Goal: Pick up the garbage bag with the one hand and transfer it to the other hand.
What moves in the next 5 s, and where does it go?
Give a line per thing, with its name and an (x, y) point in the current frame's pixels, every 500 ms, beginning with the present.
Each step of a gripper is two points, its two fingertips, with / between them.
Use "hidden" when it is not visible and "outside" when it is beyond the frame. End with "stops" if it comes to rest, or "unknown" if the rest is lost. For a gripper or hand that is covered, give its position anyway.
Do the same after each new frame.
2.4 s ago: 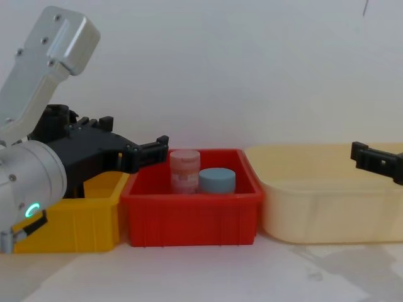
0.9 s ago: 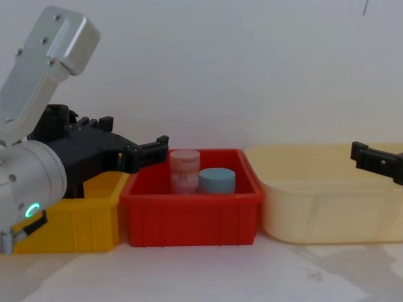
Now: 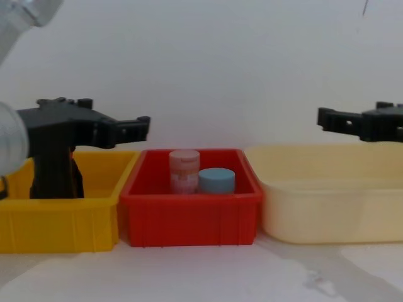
left gripper: (147, 128)/(89, 109) (111, 139)/(62, 125) (74, 149)/(34, 142) (46, 156)/(11, 154) (48, 150)/(6, 147) (44, 139)/(4, 137) (49, 128)/(10, 125) (78, 130)/(39, 127) (79, 136)/(40, 132) stops
right gripper: (320, 118)/(379, 111) (286, 117)/(336, 111) (253, 115)/(294, 110) (226, 115)/(259, 111) (226, 118)/(258, 114) (234, 123)/(266, 118) (236, 132)/(267, 127) (232, 136)/(263, 131) (227, 139)/(258, 133) (218, 147)/(248, 140) (203, 153)/(232, 144)

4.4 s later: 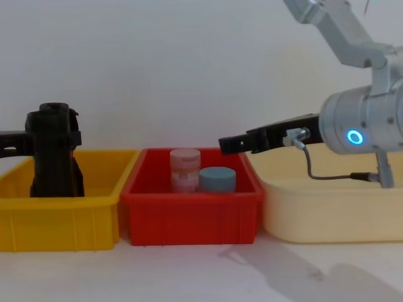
left gripper: (79, 138)/(40, 134) (79, 139)/(40, 134) (79, 140)/(40, 135) (79, 140)/(40, 135) (79, 140)/(40, 135) (79, 140)/(40, 135) (77, 140)/(41, 135) (71, 141)/(42, 136) (65, 142)/(43, 137) (65, 142)/(43, 137) (70, 137)/(48, 134)
right gripper: (221, 146)/(251, 139) (206, 152)/(235, 143) (190, 157)/(219, 147) (187, 165)/(215, 155) (189, 178)/(218, 167) (192, 183)/(220, 171) (194, 186)/(221, 174) (196, 186)/(220, 175) (197, 186)/(219, 176) stops

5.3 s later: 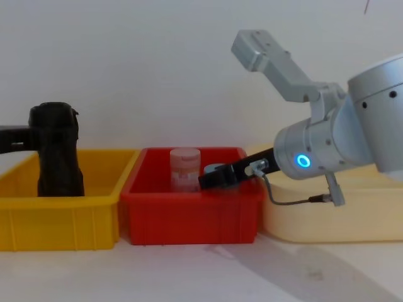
black garbage bag roll: (57, 166) (67, 132) (79, 98) (109, 75) (164, 53) (214, 29) (231, 33) (240, 40) (241, 42) stops
toothpick jar with blue lid: (222, 192) (226, 160) (249, 99) (295, 78) (335, 84) (347, 81) (363, 106) (375, 142) (371, 179) stops
left gripper: (73, 135)/(51, 131) (86, 100)/(64, 99) (98, 66)/(74, 67) (128, 43)/(104, 46) (181, 18)/(158, 23) (226, 2)/(204, 3) (244, 0)/(221, 4) (254, 2)/(232, 8) (256, 5)/(233, 11) stops
right gripper: (200, 182)/(222, 172) (207, 145)/(229, 137) (234, 74)/(257, 70) (280, 52)/(303, 48) (318, 62)/(341, 57) (329, 60)/(351, 55) (342, 89)/(364, 83) (353, 117)/(376, 110) (354, 127)/(382, 119) (350, 126)/(381, 119) (335, 114)/(368, 107)

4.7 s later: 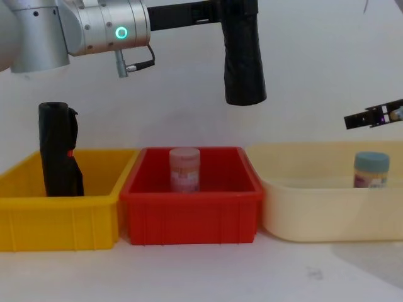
right gripper: (346, 123)/(377, 115) (327, 109)/(362, 102) (299, 92)/(344, 81) (261, 77)/(308, 63) (250, 76)/(289, 67) (242, 78)/(272, 73) (232, 79)/(258, 73) (225, 78)/(250, 71) (217, 78)/(244, 71) (210, 78)/(238, 71) (208, 75)/(235, 68)

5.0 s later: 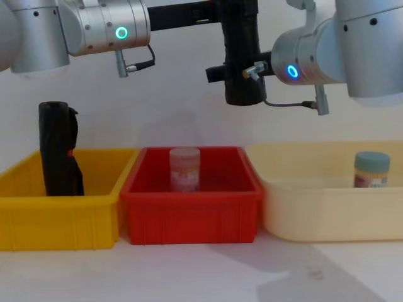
black garbage bag roll: (242, 43) (239, 44) (238, 45) (236, 45) (253, 39) (275, 32) (337, 43) (381, 95) (385, 149) (340, 179) (328, 185)
left gripper: (256, 6)/(234, 12) (256, 6)/(234, 12) (256, 6)/(234, 12) (258, 5)/(233, 12) (261, 5)/(230, 12) (264, 4)/(227, 13) stops
right gripper: (207, 75)/(235, 68) (215, 72)/(232, 67) (216, 72)/(232, 67) (215, 72)/(231, 67) (232, 66)/(248, 62) (253, 59)/(270, 55) (314, 69)/(330, 65) (348, 76)/(366, 72) (357, 79)/(382, 74) (360, 80)/(387, 75) (361, 81)/(388, 75)

